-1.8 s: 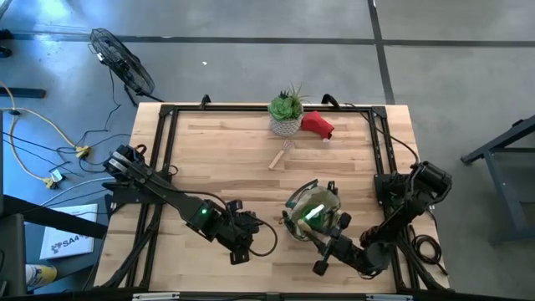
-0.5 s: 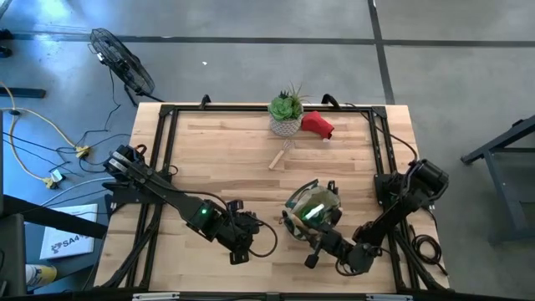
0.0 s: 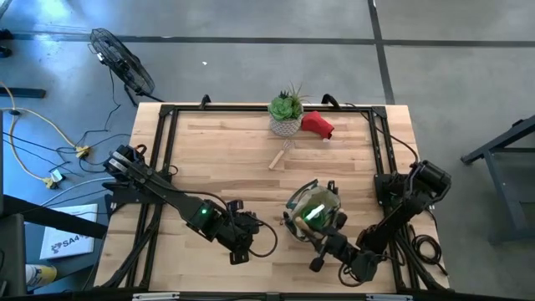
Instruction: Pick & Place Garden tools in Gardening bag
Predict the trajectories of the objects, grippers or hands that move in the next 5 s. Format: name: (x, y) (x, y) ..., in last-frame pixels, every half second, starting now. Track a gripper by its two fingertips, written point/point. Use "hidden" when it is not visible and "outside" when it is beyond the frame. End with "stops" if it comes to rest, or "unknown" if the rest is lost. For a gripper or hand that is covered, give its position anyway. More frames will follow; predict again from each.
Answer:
wooden-handled garden tool: (303, 226) (302, 228) (304, 230) (308, 231) (312, 234) (313, 235) (313, 236) (312, 238) stops
robot's right gripper: (302, 229)/(304, 226) (302, 234)/(305, 228) (307, 237)/(311, 229) (309, 236)/(314, 228) (312, 239)/(317, 230) (315, 247)/(318, 239) (317, 258)/(318, 255) (314, 244)/(314, 244) (302, 243)/(302, 243) (306, 256)/(306, 256) (327, 280)/(327, 280)

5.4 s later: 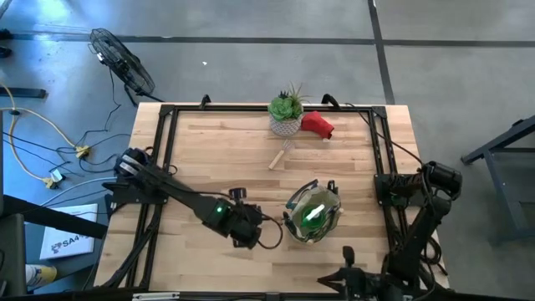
wooden-handled garden tool: (309, 239) (309, 239) (309, 239) hidden hidden hidden (320, 242) (321, 243) hidden hidden hidden
wooden-handled garden tool: (339, 211) (339, 211) (339, 211) (336, 208) (332, 203) (329, 199) stops
robot's left gripper: (251, 213)/(251, 216) (265, 178)/(265, 178) (279, 179)/(279, 179) (289, 193)/(289, 193) (293, 209)/(293, 209) (291, 225)/(291, 225) (291, 228)/(291, 228) (281, 218)/(281, 218) (281, 178)/(281, 178) (289, 176)/(289, 176) (290, 193)/(290, 193)
robot's right gripper: (319, 282)/(319, 282) (319, 267)/(319, 267) (317, 250)/(317, 250) (330, 228)/(330, 228) (327, 218)/(327, 218) (330, 219)/(330, 219) (339, 236)/(339, 236) (333, 266)/(333, 266) (302, 269)/(302, 269) (305, 263)/(305, 263) (317, 243)/(317, 243)

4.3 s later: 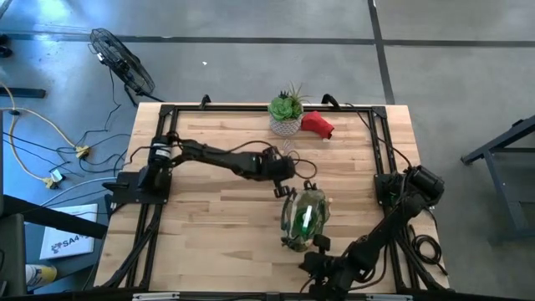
green gardening bag: (305, 218) (306, 218) (306, 218) (307, 217) (307, 217) (309, 215) (313, 212) (317, 208) stops
wooden-handled garden tool: hidden hidden hidden (329, 232) (331, 230) (334, 225) (339, 213) (342, 201) stops
wooden-handled garden tool: (327, 202) (327, 202) (327, 202) (327, 202) (327, 202) (328, 200) (327, 194) (324, 187) stops
green and white spray bottle: (305, 220) (305, 220) (306, 220) (306, 220) (307, 220) (308, 219) (312, 214) (316, 209) stops
robot's left gripper: (287, 171)/(287, 171) (290, 186)/(290, 186) (289, 196)/(289, 196) (288, 195)/(288, 195) (291, 195)/(291, 195) (290, 200)/(290, 200) (292, 209)/(292, 209) (296, 232)/(296, 232) (282, 221)/(282, 221) (279, 200)/(279, 200) (267, 159)/(267, 159)
robot's right gripper: (300, 268)/(300, 268) (313, 249)/(313, 249) (323, 246)/(323, 246) (323, 259)/(323, 259) (297, 260)/(297, 260) (307, 249)/(307, 249) (320, 237)/(320, 237) (338, 225)/(338, 225) (349, 231)/(349, 231) (339, 256)/(339, 256) (334, 214)/(335, 213)

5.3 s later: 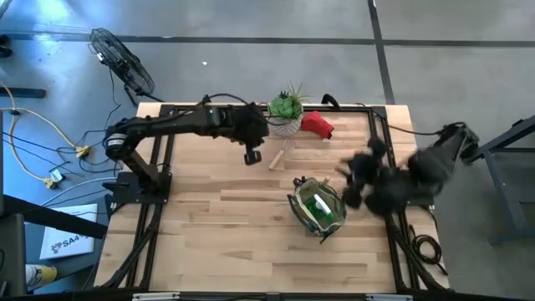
robot's left gripper: (264, 142)/(264, 142) (273, 131)/(273, 134) (270, 132)/(273, 143) (272, 146)/(276, 155) (276, 150)/(280, 158) (270, 151)/(275, 159) (271, 152)/(276, 160) (272, 157)/(276, 165) (269, 160)/(272, 166) (266, 160)/(267, 162) (263, 160)/(264, 162)
robot's right gripper: (335, 169)/(338, 162) (338, 132)/(348, 120) (336, 144)/(346, 133) (333, 153)/(343, 142) (332, 159)/(341, 147) (331, 161)/(341, 150) (328, 160)/(338, 149) (328, 160)/(338, 149) (328, 163)/(337, 152) (329, 179)/(338, 167) (338, 271)/(331, 251)

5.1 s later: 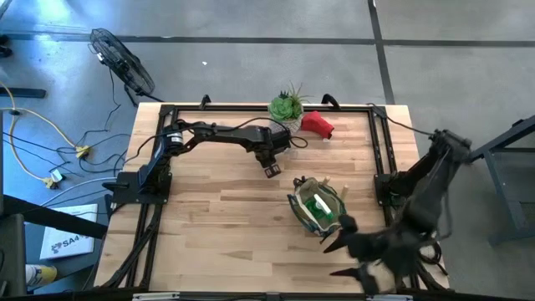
green gardening bag: (318, 207) (318, 207) (318, 207) (326, 200) (328, 201) (329, 198) (327, 193) (313, 186) (296, 179) stops
wooden-handled garden tool: (342, 197) (342, 197) (343, 196) (346, 185) (346, 182) (346, 180) (342, 174) (326, 165) (308, 157) stops
wooden-handled garden tool: (324, 185) (324, 185) (324, 184) (324, 181) (324, 180) (324, 179) (322, 176) (307, 169) (288, 161) (283, 161) (283, 161)
green and white spray bottle: (318, 207) (318, 207) (318, 207) (327, 199) (331, 201) (330, 195) (327, 190) (314, 183) (297, 177) stops
robot's left gripper: (263, 160)/(264, 162) (257, 165)/(258, 167) (253, 159)/(254, 162) (250, 159)/(252, 162) (250, 159)/(251, 162) (246, 158)/(248, 161) (246, 158)/(247, 161) (240, 156)/(242, 159) (233, 156)/(235, 159) (222, 150)/(224, 153) (220, 198)/(222, 202)
robot's right gripper: (331, 275)/(325, 255) (316, 299)/(314, 281) (313, 279)/(313, 262) (333, 246)/(337, 232) (361, 247)/(370, 235) (364, 226)/(373, 215) (351, 212)/(359, 201) (337, 202)/(342, 190) (317, 197)/(321, 184) (331, 213)/(336, 200) (351, 221)/(358, 209)

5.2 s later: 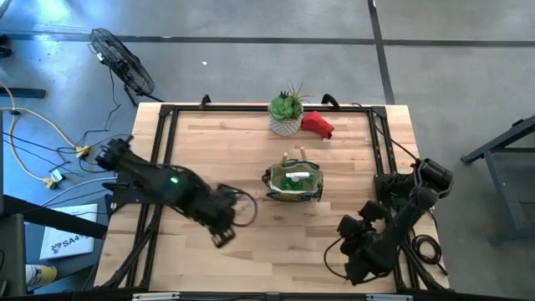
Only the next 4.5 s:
robot's left gripper: (224, 219)/(226, 222) (254, 222)/(256, 225) (263, 231)/(266, 234) (262, 218)/(264, 220) (264, 222)/(267, 224) (263, 221)/(266, 223) (267, 219)/(270, 220) (266, 209)/(269, 211) (265, 215)/(268, 216) (263, 217)/(266, 218)

